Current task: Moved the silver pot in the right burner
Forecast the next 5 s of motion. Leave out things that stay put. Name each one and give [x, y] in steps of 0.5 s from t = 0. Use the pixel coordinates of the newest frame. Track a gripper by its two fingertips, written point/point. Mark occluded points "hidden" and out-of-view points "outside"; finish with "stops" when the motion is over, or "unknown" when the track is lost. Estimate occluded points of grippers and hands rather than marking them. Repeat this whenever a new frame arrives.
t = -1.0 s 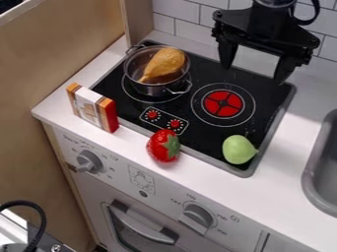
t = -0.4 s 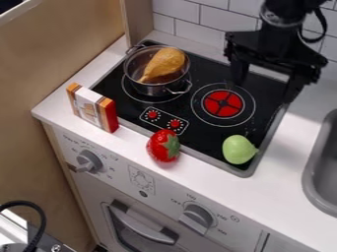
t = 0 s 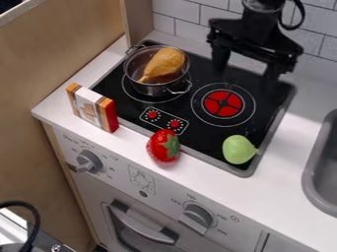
toy chicken drumstick: [163, 63] [163, 63] [163, 63] [163, 63] [163, 63] [163, 63] [162, 63] [162, 64] [160, 64] [160, 67] [160, 73]
black robot gripper: [218, 73]/[266, 89] [228, 77]/[275, 96] [207, 62]/[247, 85] [190, 58]/[226, 81] [173, 59]/[204, 83] [171, 67]/[200, 90] [170, 71]/[199, 93] [168, 75]/[198, 97] [171, 79]/[200, 100] [173, 82]/[196, 99] [174, 86]/[189, 95]

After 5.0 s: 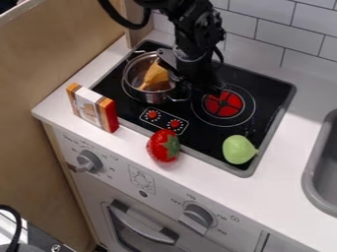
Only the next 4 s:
silver pot: [156, 77] [165, 77] [178, 70] [203, 67] [220, 73] [221, 80] [221, 86] [223, 92] [224, 96]
toy chicken drumstick: [160, 73] [167, 63] [164, 52] [145, 75] [156, 71] [159, 74] [158, 74] [157, 72] [157, 70]
black robot gripper: [174, 86]/[189, 95] [184, 69]/[192, 75] [195, 55]/[203, 61] [221, 59]/[230, 65] [241, 70]/[251, 76] [240, 79]/[251, 86] [236, 85]/[250, 95] [228, 84]/[254, 104] [229, 81]/[265, 109]

